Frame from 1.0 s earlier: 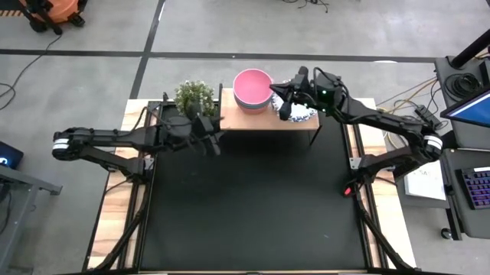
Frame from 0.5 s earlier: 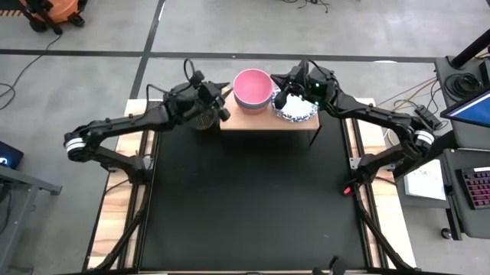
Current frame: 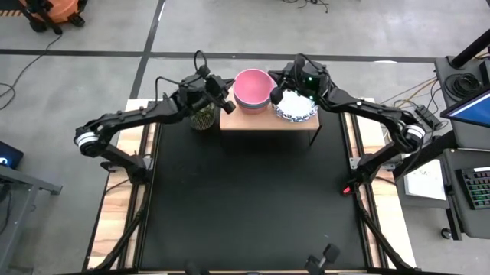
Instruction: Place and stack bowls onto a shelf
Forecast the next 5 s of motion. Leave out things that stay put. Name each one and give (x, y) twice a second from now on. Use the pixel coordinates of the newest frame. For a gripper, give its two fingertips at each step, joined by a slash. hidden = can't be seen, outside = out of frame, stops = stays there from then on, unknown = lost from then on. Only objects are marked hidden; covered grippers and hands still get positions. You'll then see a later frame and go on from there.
left gripper: (234, 79)/(234, 81) (235, 80)/(235, 81) (235, 80)/(235, 82) (234, 80)/(234, 82) (226, 94)/(226, 95) (206, 148)/(206, 149) (201, 153)/(201, 154) (196, 158)/(196, 159) (195, 150)/(195, 151) stops
right gripper: (268, 71)/(268, 73) (268, 72)/(268, 74) (268, 74)/(268, 76) (269, 74)/(269, 76) (277, 83)/(277, 85) (298, 137)/(298, 139) (307, 146)/(307, 147) (316, 155)/(316, 156) stops

